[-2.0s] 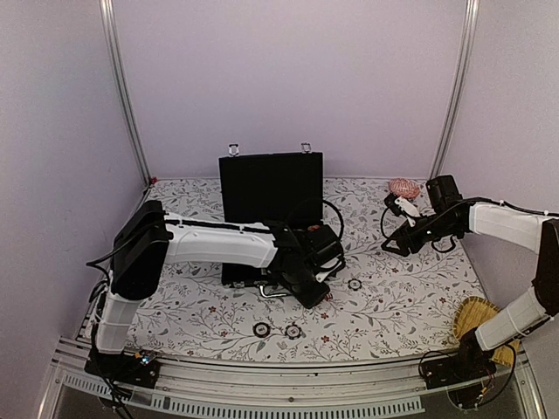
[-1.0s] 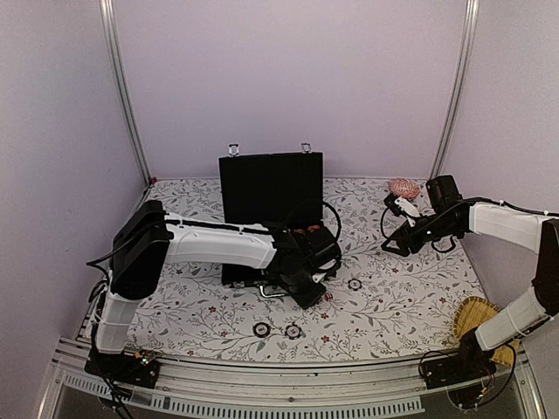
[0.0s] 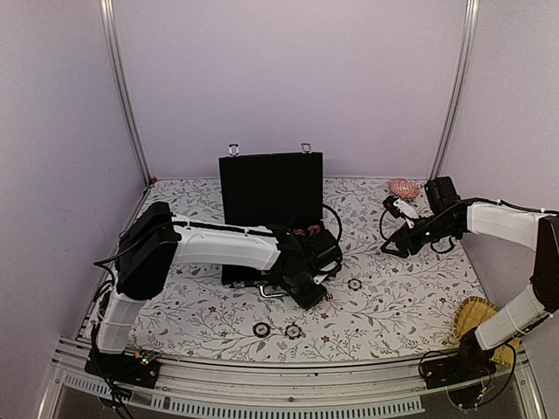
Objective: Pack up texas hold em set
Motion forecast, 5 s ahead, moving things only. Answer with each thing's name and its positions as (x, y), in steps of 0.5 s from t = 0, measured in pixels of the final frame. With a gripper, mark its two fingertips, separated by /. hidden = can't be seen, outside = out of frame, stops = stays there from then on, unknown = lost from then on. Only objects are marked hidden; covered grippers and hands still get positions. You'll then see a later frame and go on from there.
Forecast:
left gripper: (306, 309)/(313, 306) (297, 299)/(304, 295) (284, 280)/(291, 277) (271, 260)/(278, 258) (265, 253)/(272, 251) (265, 254)/(272, 252) stops

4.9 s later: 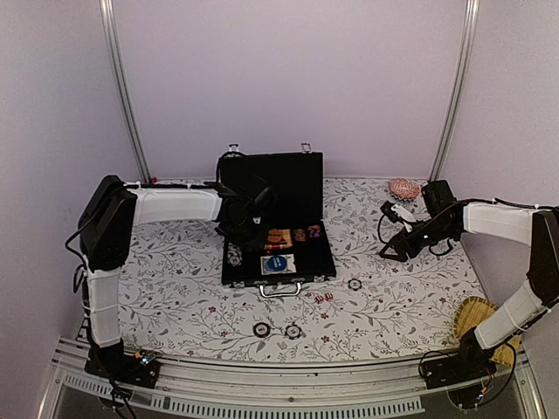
left gripper: (248, 251)/(259, 248) (302, 272)/(314, 267) (309, 295)/(321, 291) (310, 304)/(323, 300) (312, 303)/(321, 301) (305, 278)/(313, 275) (273, 238)/(281, 236) (274, 247)/(282, 245) (271, 254)/(279, 252) stops

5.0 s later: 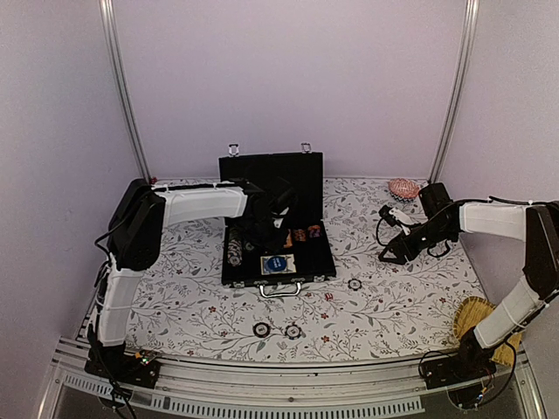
left gripper: (268, 252)/(278, 251) (278, 248)/(288, 245) (283, 253)/(292, 250) (273, 254)/(281, 252) (271, 252)/(280, 250) (286, 247)/(296, 244) (322, 294)/(336, 291) (320, 298)/(335, 296) (321, 301)/(332, 300) (321, 300)/(330, 300) (312, 265)/(320, 262)

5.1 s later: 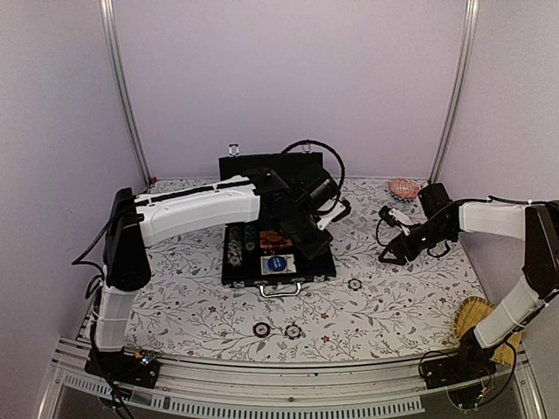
left gripper: (310, 259)/(319, 256) (280, 238)/(288, 237) (279, 249)/(287, 247) (277, 252)/(285, 251) (276, 253)/(284, 251) (277, 248)/(286, 246) (279, 240)/(289, 238) (283, 262)/(294, 258) (274, 304)/(291, 298) (255, 329)/(276, 322) (252, 336)/(274, 328)

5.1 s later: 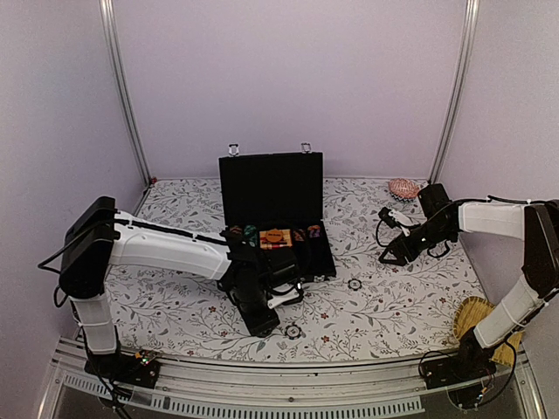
left gripper: (252, 336)/(275, 328) (252, 338)/(273, 331) (254, 335)/(273, 330) (268, 316)/(286, 311) (296, 266)/(311, 257) (301, 263)/(315, 254) (300, 263)/(314, 255) (300, 259)/(314, 251) (299, 257)/(313, 248) (296, 258)/(310, 249) (292, 253)/(306, 244)

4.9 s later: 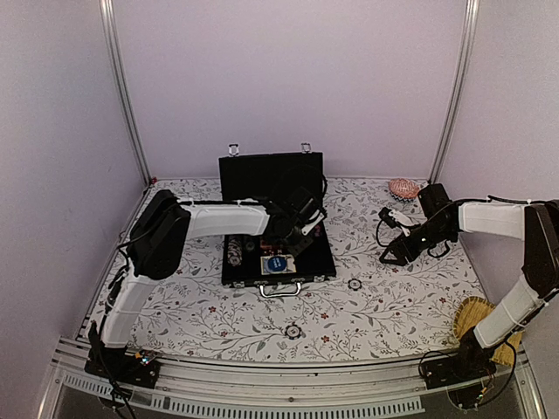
left gripper: (293, 257)/(307, 248) (289, 244)/(304, 235) (283, 243)/(300, 233) (263, 239)/(283, 226) (266, 292)/(289, 282) (272, 337)/(297, 330) (277, 339)/(301, 333) (279, 340)/(303, 334) (282, 341)/(305, 335) (279, 333)/(301, 327) (266, 301)/(289, 294)

